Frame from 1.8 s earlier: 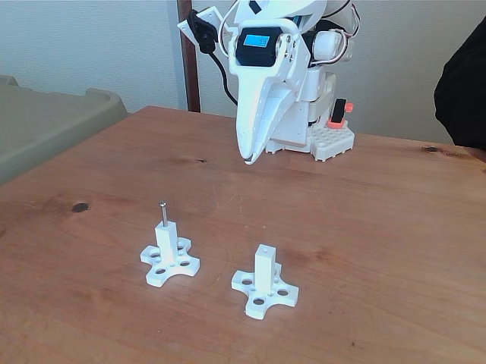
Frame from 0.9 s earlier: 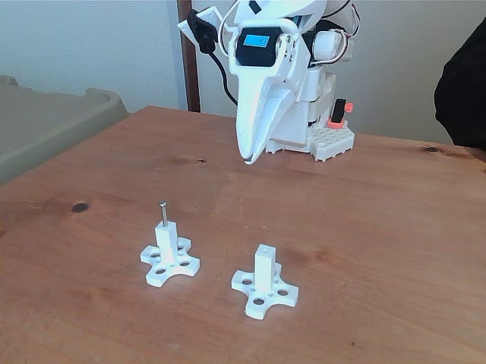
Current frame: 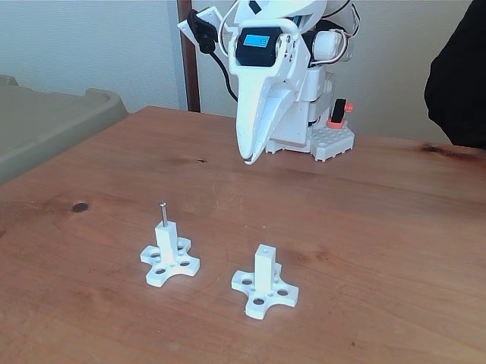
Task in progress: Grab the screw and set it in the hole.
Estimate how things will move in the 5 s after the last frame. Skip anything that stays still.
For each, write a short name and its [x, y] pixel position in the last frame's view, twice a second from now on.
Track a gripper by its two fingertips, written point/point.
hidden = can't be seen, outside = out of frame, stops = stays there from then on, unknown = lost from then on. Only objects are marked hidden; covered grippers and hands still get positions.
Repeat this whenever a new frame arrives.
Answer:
gripper: [248, 158]/[248, 158] [250, 159]/[250, 159] [245, 160]/[245, 160] [234, 127]/[234, 127] [210, 125]/[208, 125] [179, 141]/[173, 141] [176, 164]/[161, 166] [171, 184]/[156, 187] [167, 192]/[151, 196] [166, 194]/[149, 198] [167, 201]/[150, 206]

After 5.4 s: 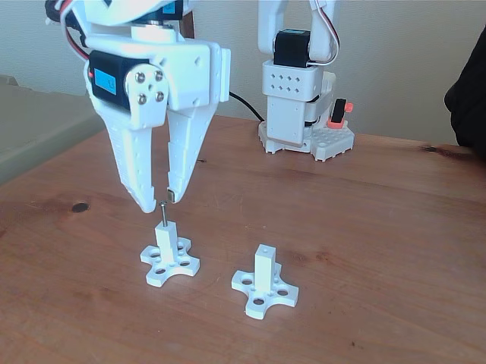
silver screw: [164, 215] [164, 215] [164, 215] [164, 215] [164, 215] [164, 215] [164, 215] [164, 215] [165, 213] [166, 209] [194, 208]
gripper: [168, 206]/[151, 212] [169, 209]/[153, 215] [171, 213]/[155, 220] [172, 214]/[156, 221] [172, 214]/[157, 220] [167, 216]/[153, 222] [165, 221]/[153, 225] [165, 221]/[157, 224] [162, 219]/[160, 220] [165, 214]/[163, 215] [197, 212]/[195, 213]

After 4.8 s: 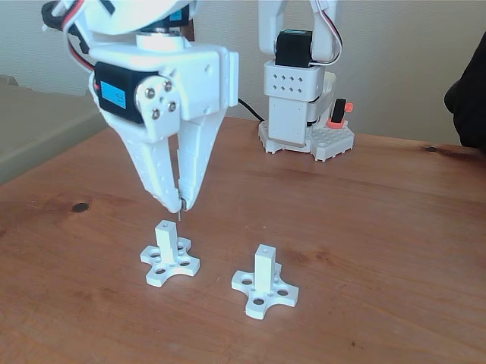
silver screw: [179, 207] [216, 210] [250, 218] [261, 225] [264, 231] [265, 233] stops
gripper: [181, 212]/[179, 213] [218, 216]/[217, 217] [254, 223]/[252, 224] [265, 231]/[264, 232] [271, 236]/[269, 237] stops

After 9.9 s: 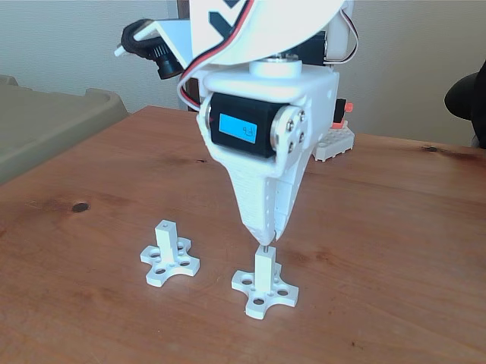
gripper: [275, 241]/[274, 243] [275, 246]/[274, 247] [275, 248]/[273, 250] [280, 250]/[272, 258] [281, 243]/[258, 269] [288, 212]/[231, 273] [268, 171]/[200, 208] [262, 137]/[217, 137] [260, 146]/[235, 142] [254, 158]/[254, 158] [252, 154]/[252, 154]

